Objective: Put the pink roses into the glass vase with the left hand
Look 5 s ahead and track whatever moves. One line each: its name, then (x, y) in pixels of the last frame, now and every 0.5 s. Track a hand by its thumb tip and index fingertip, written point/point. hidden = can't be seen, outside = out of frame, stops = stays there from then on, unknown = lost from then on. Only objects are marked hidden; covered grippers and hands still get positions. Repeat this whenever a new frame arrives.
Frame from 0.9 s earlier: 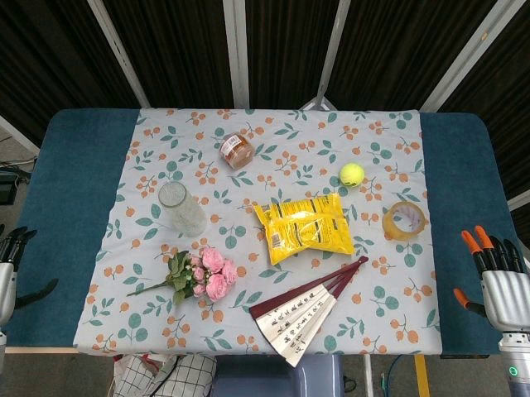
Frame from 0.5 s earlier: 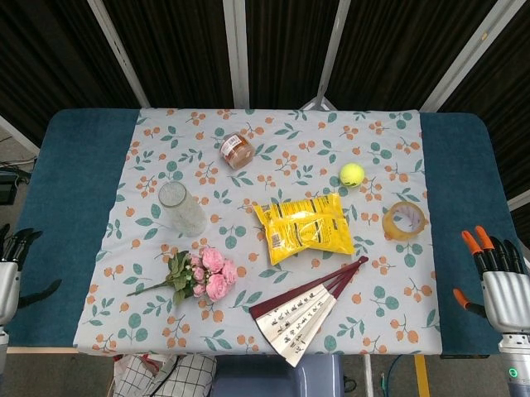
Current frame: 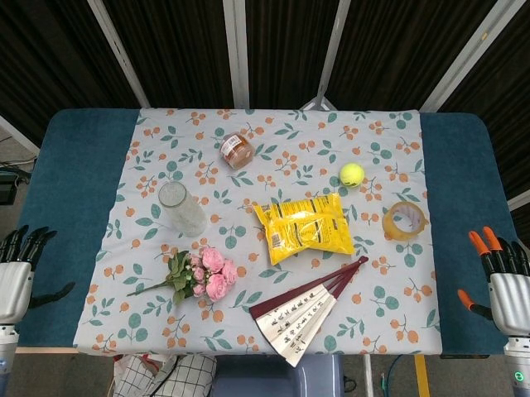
pink rose bouquet: (199, 275) (199, 275) (199, 275) (199, 275) (198, 272) (202, 268) (224, 274) (253, 265) (245, 208) (224, 155) (212, 135)
left robot hand: (75, 283)/(56, 232) (113, 296)/(108, 241) (156, 299)/(158, 245) (182, 299)/(185, 247) (196, 293)/(198, 250) (201, 285)/(199, 252) (222, 290)/(222, 254) (243, 284)/(244, 240) (231, 238)/(226, 184) (213, 191)/(199, 134) (205, 168)/(189, 116)
right robot hand: (460, 290)/(471, 232) (459, 290)/(472, 232) (465, 289)/(479, 232) (469, 288)/(486, 230) (472, 288)/(491, 229) (472, 287)/(492, 229) (473, 287)/(492, 229) (471, 287)/(490, 229) (469, 287)/(488, 229) (472, 286)/(492, 229) (475, 284)/(497, 228)

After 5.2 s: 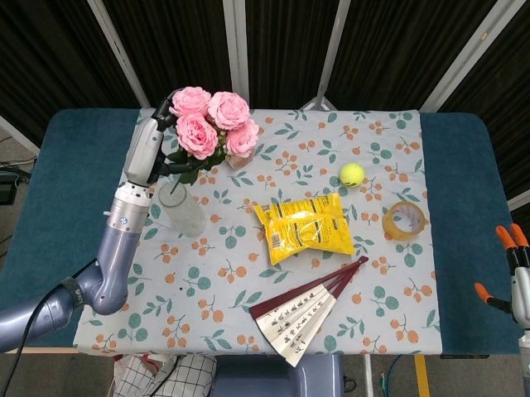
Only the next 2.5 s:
pink rose bouquet: (210, 132) (197, 136) (197, 148) (193, 167) (191, 172) (196, 186)
left robot hand: (202, 164)/(187, 114) (189, 167)/(176, 122) (195, 175)/(177, 132) (179, 191)/(172, 136) (175, 201)/(163, 140) (132, 224)/(117, 167)

